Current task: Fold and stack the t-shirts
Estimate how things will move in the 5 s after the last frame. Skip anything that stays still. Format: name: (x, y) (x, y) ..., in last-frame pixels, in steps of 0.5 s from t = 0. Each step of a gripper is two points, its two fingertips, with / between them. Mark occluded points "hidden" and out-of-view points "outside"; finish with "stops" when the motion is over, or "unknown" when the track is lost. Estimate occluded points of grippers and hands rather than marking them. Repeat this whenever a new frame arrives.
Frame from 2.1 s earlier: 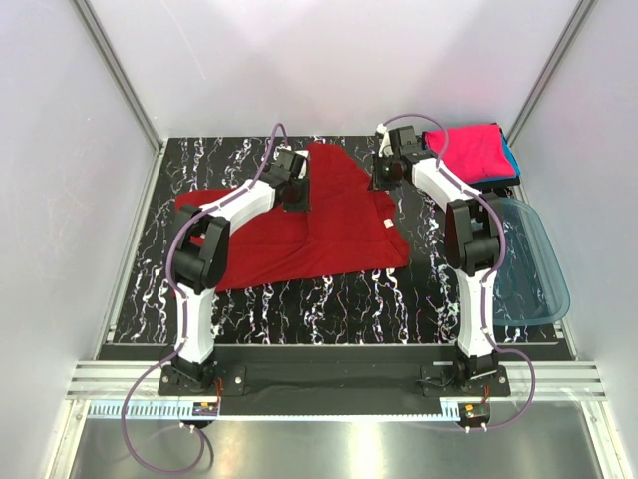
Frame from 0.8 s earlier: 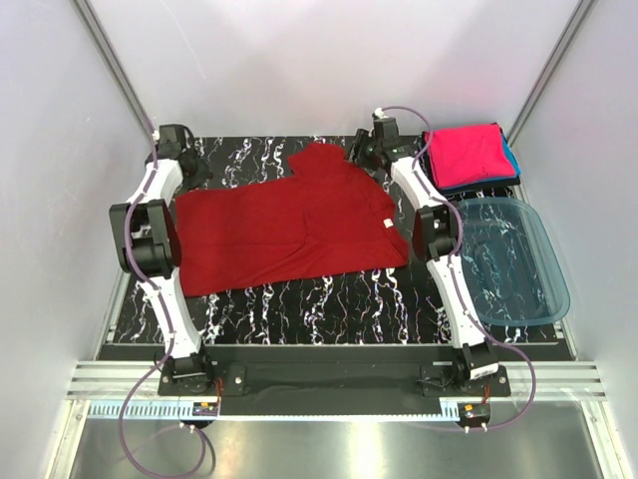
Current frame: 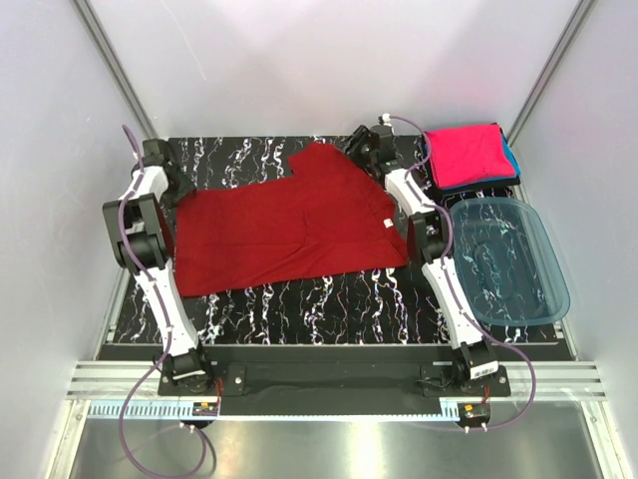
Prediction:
left gripper: (176, 202)/(195, 189) (185, 196)/(192, 189) (189, 194)/(195, 188) (184, 190)/(190, 184) (182, 188)/(187, 182) (182, 188)/(188, 182) (181, 189)/(186, 184) (177, 195)/(182, 190) (174, 197)/(179, 192) (171, 204)/(176, 199) (170, 218)/(175, 213)
right gripper: (342, 151)/(357, 166) (340, 158)/(348, 165) (359, 160)/(365, 166) (355, 142)/(361, 150) (352, 135)/(359, 143) (350, 142)/(359, 150) (350, 146)/(359, 154) (351, 144)/(360, 152) (354, 147)/(363, 155) (361, 158)/(369, 166) (369, 181)/(377, 188)

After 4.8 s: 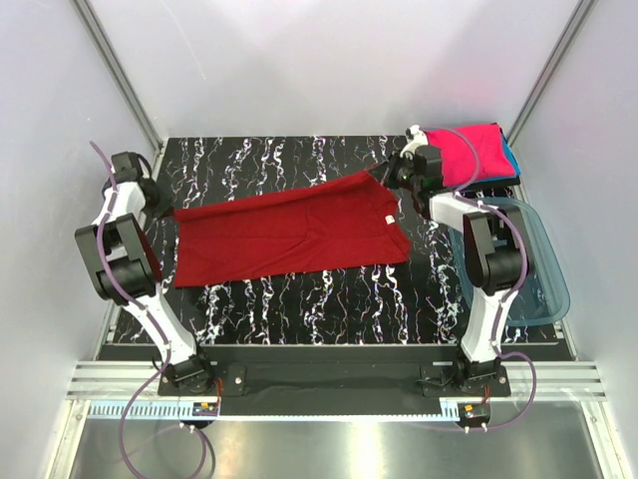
left gripper: (169, 215)/(174, 210) (170, 223)/(175, 218) (170, 228)/(175, 222) (165, 228)/(176, 219) (174, 226)/(193, 214) (211, 223)/(231, 216) (236, 214)/(260, 208) (257, 227)/(282, 224) (265, 230)/(290, 228) (276, 231)/(303, 230) (282, 211)/(308, 211)
right gripper: (367, 171)/(375, 178) (372, 196)/(380, 203) (374, 205)/(382, 212) (374, 212)/(386, 220) (361, 214)/(380, 222) (344, 219)/(366, 222) (349, 231)/(373, 231) (355, 228)/(379, 229) (354, 221)/(378, 223) (358, 226)/(382, 227) (363, 221)/(387, 223)

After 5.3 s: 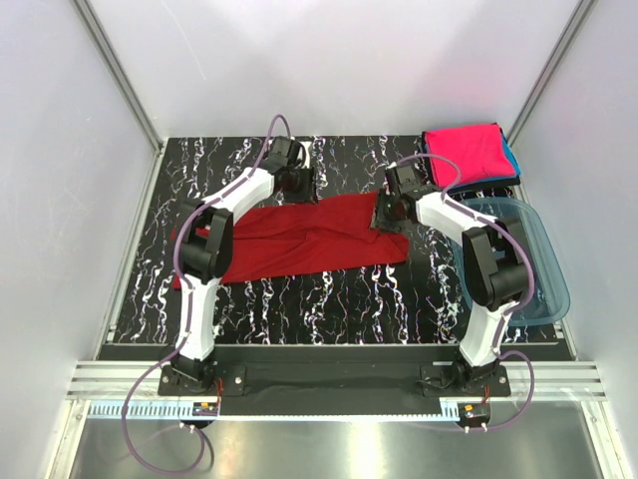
dark red t-shirt: (293, 238) (293, 238) (293, 238) (293, 238) (293, 238) (293, 238) (293, 238) (293, 238) (293, 237) (295, 227) (302, 215)
left gripper: (291, 203)/(317, 203) (298, 209)/(320, 212) (301, 212)/(319, 215) (307, 214)/(316, 217) (308, 216)/(315, 218) (306, 221)/(314, 223) (304, 228)/(312, 231) (287, 216)/(311, 217) (267, 215)/(293, 213) (268, 227)/(296, 227) (255, 256)/(283, 257)
right gripper: (371, 228)/(395, 232) (371, 230)/(394, 238) (371, 229)/(393, 238) (374, 229)/(392, 238) (376, 227)/(389, 234) (377, 232)/(390, 239) (378, 237)/(392, 243) (376, 237)/(395, 243) (382, 238)/(399, 244) (382, 205)/(398, 210) (386, 173)/(401, 179)

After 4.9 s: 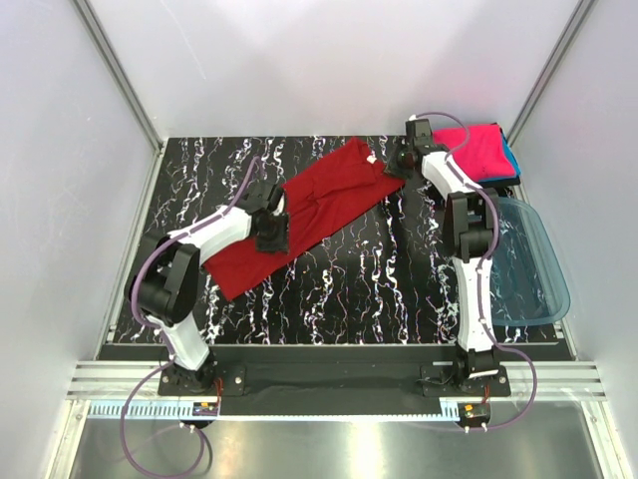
dark red t-shirt: (302, 215) (304, 218) (307, 222) (308, 224) (309, 223) (313, 221) (313, 221) (313, 221) (313, 221) (313, 221) (329, 238)
left gripper: (258, 251)/(287, 252) (274, 261)/(302, 261) (297, 265)/(325, 266) (292, 267)/(319, 268) (272, 271)/(300, 273) (282, 296)/(309, 302) (334, 312)/(361, 318) (261, 244)/(276, 230) (241, 252)/(258, 242) (237, 260)/(255, 251) (250, 279)/(271, 273)
right gripper: (386, 173)/(401, 179) (388, 180)/(405, 187) (391, 189)/(410, 197) (392, 188)/(410, 200) (392, 180)/(406, 194) (390, 161)/(402, 172) (406, 155)/(420, 169) (355, 240)/(377, 250) (314, 293)/(337, 302) (297, 312)/(316, 318) (340, 329)/(359, 336)

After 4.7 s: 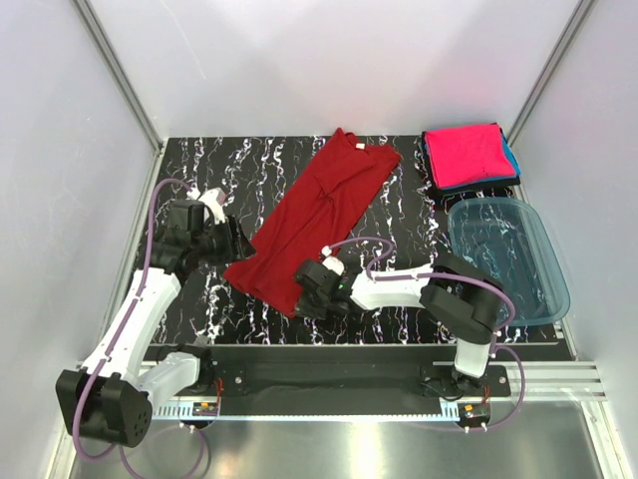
dark red t-shirt: (313, 221) (337, 247) (342, 252) (342, 252) (342, 252) (342, 252) (342, 248) (344, 241) (347, 237) stops
left gripper: (237, 261)/(255, 252) (256, 289)/(279, 284) (274, 307)/(296, 307) (276, 315)/(298, 316) (288, 276)/(311, 275) (301, 216)/(325, 214) (300, 189)/(322, 188) (292, 183)/(314, 179) (286, 183)/(311, 179) (293, 225)/(318, 223) (298, 285)/(322, 286)
right gripper: (295, 312)/(313, 318) (363, 338)/(383, 345) (377, 340)/(401, 346) (379, 341)/(405, 348) (385, 319)/(411, 325) (377, 239)/(400, 243) (367, 183)/(387, 188) (366, 170)/(385, 177) (384, 168)/(402, 176) (395, 213)/(417, 219) (379, 304)/(406, 307)

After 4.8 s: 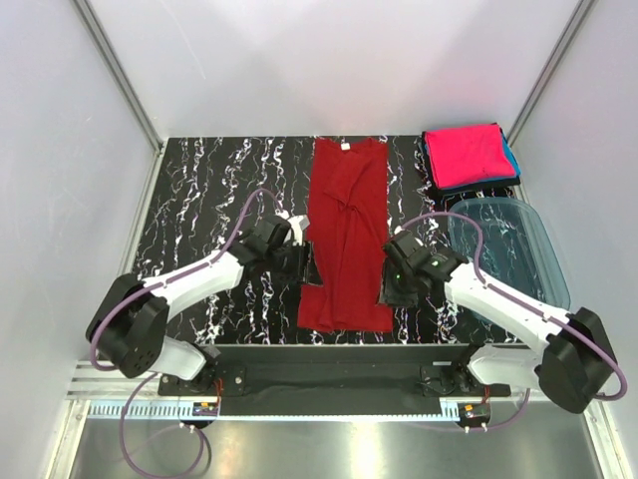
left gripper: (298, 283)/(323, 284) (297, 289)/(321, 290) (296, 294)/(320, 295) (296, 296)/(319, 297) (296, 296)/(319, 297) (297, 296)/(320, 296) (291, 292)/(315, 292) (283, 307)/(304, 308) stops
right gripper: (379, 302)/(407, 305) (378, 307)/(404, 310) (378, 311)/(402, 314) (381, 314)/(404, 318) (387, 314)/(410, 318) (393, 316)/(416, 321) (384, 299)/(409, 306) (340, 300)/(364, 307) (330, 303)/(353, 309) stops

